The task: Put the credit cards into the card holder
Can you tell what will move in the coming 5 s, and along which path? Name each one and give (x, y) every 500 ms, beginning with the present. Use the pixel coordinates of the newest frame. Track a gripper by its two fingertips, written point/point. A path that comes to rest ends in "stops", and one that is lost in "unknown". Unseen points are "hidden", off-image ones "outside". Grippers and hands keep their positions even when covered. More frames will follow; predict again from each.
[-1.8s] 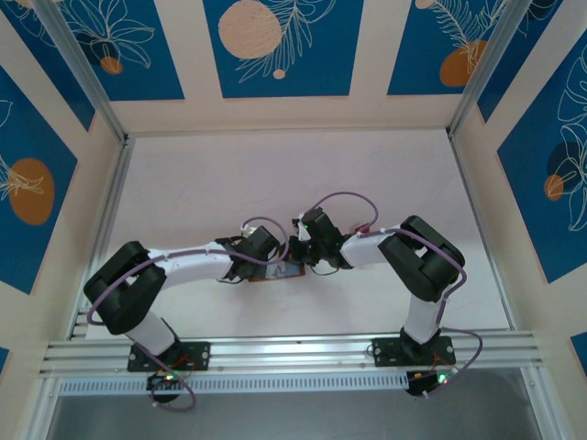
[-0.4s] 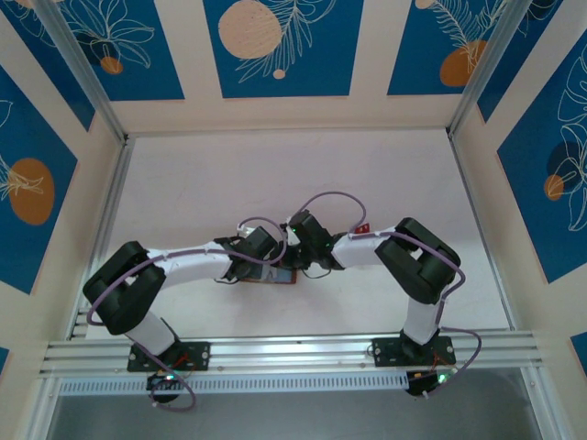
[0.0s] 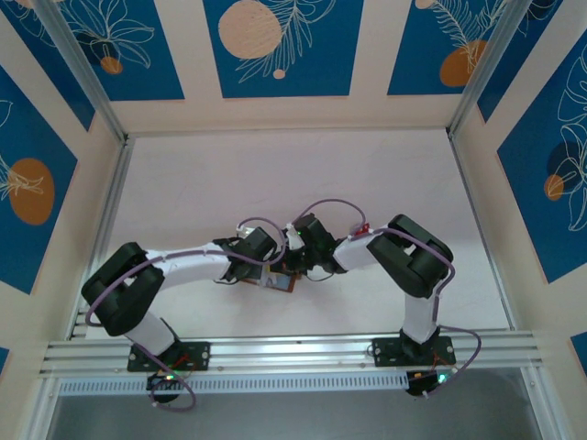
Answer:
robot's right gripper: (267, 270)/(267, 270) (268, 268)/(268, 268) (271, 261)/(271, 261) (266, 261)/(266, 261) (268, 260)/(280, 262) (278, 260)/(279, 260) (282, 262)/(282, 262) (276, 262)/(276, 262) (272, 262)/(272, 262) (278, 263)/(278, 263) (272, 264)/(272, 264)

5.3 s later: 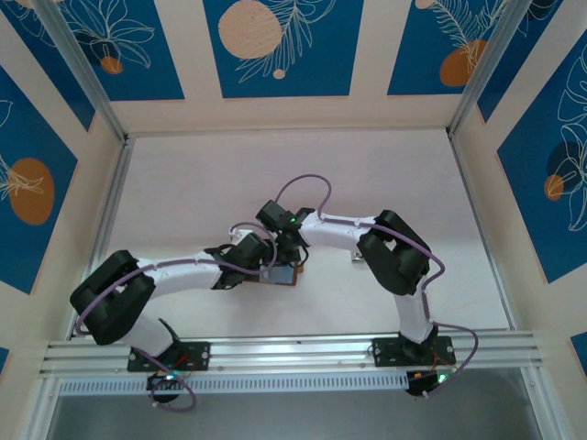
robot's left gripper: (246, 265)/(247, 265) (241, 270)/(244, 270) (236, 278)/(237, 278) (237, 278)/(237, 278) (237, 278)/(237, 278) (238, 279)/(238, 279) (239, 278)/(239, 278) (238, 279)/(238, 279) (238, 279)/(238, 279) (238, 278)/(243, 279) (241, 272)/(252, 274)
robot's right gripper: (269, 265)/(270, 265) (268, 265)/(268, 265) (268, 265)/(268, 265) (264, 268)/(264, 268) (264, 267)/(264, 267) (276, 243)/(282, 243) (278, 254)/(286, 252) (273, 256)/(282, 253) (262, 261)/(271, 259) (255, 261)/(264, 261) (255, 261)/(263, 262)

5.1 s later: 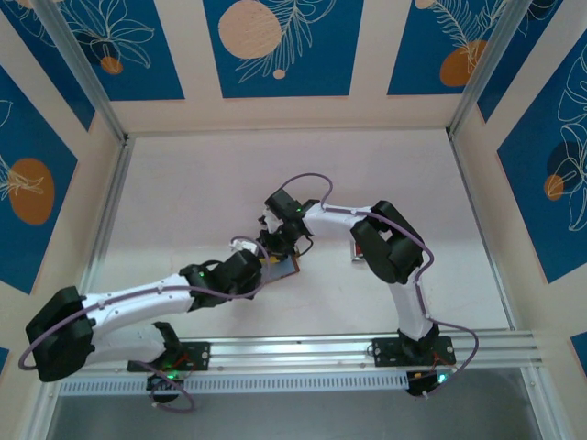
brown card holder with clear sleeves: (270, 264) (270, 264) (270, 264) (271, 264) (283, 260) (290, 265) stops
robot's left gripper: (243, 274)/(255, 277) (256, 273)/(264, 276) (255, 270)/(266, 274) (259, 271)/(259, 271) (273, 261)/(273, 261) (279, 267)/(279, 267) (278, 270)/(278, 270) (275, 269)/(275, 269) (259, 264)/(267, 265) (259, 253)/(267, 255) (273, 257)/(277, 258)
robot's right gripper: (255, 261)/(263, 262) (255, 261)/(263, 261) (255, 260)/(263, 261) (256, 260)/(265, 261) (277, 246)/(287, 246) (295, 229)/(307, 231) (297, 249)/(298, 249) (302, 256)/(302, 256) stops

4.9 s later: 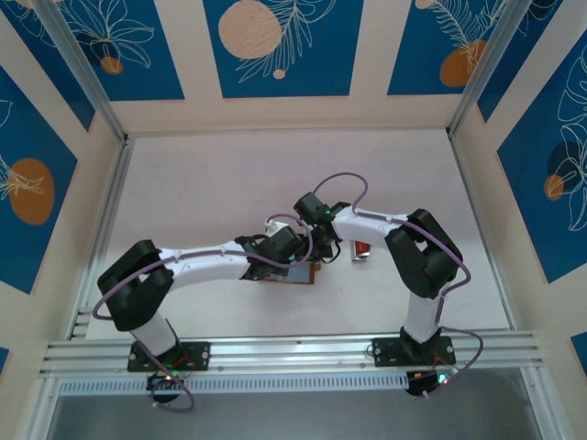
robot's right gripper: (302, 260)/(302, 260) (300, 248)/(300, 248) (300, 245)/(301, 245) (320, 214)/(324, 214) (373, 224)/(380, 228) (369, 225)/(373, 228) (368, 227)/(370, 229) (368, 228)/(368, 228) (369, 231)/(370, 232) stops

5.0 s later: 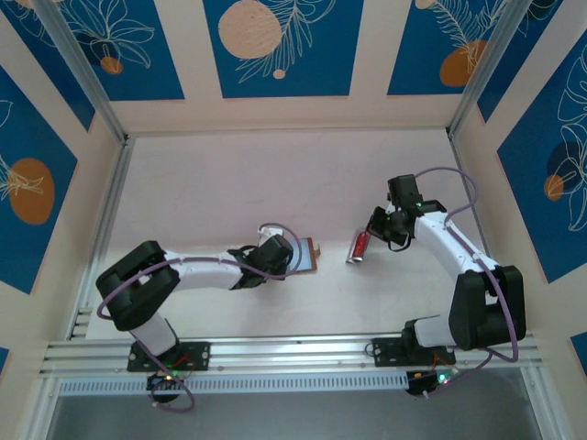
black credit card: hidden hidden hidden (366, 246) (366, 248) (366, 248) (367, 247) (349, 247) (330, 247) (312, 247) (303, 249)
robot's left gripper: (275, 260)/(276, 261) (275, 260)/(277, 260) (276, 260)/(277, 260) (276, 260)/(277, 260) (276, 259)/(277, 260) (275, 260)/(279, 261) (270, 264)/(274, 265) (270, 261)/(274, 262) (269, 257)/(273, 257) (257, 256)/(261, 256) (261, 263)/(265, 263)
robot's right gripper: (373, 232)/(373, 232) (372, 231)/(376, 233) (371, 235)/(376, 237) (371, 236)/(372, 237) (372, 239)/(372, 239) (373, 236)/(374, 237) (375, 234)/(375, 234) (380, 234)/(380, 234) (360, 227)/(360, 227) (315, 233)/(315, 233) (292, 233)/(292, 233)

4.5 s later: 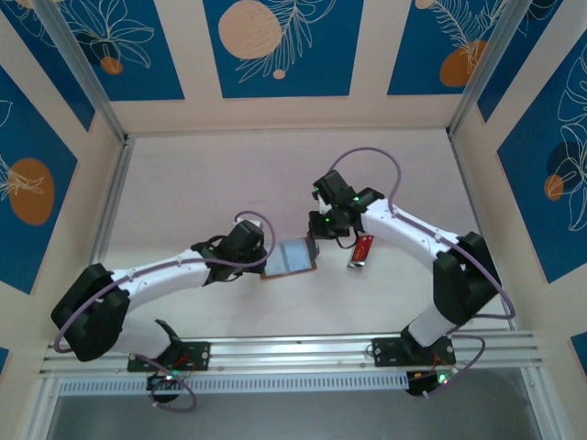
black credit card: (312, 247) (303, 249) (295, 252) (289, 254) (293, 253) (296, 253) (295, 251) (294, 248) (293, 245) stops
robot's left gripper: (257, 256)/(262, 256) (261, 263)/(265, 263) (263, 261)/(267, 262) (264, 261)/(267, 261) (264, 261)/(268, 261) (264, 263)/(266, 263) (261, 258)/(264, 258) (270, 254)/(272, 255) (266, 260)/(267, 260) stops
robot's right gripper: (314, 233)/(315, 233) (291, 233)/(292, 233) (292, 239)/(292, 239) (287, 240)/(290, 240) (287, 244)/(290, 244) (295, 245)/(295, 245) (296, 241)/(296, 241) (295, 239)/(295, 239) (295, 237)/(295, 237) stops

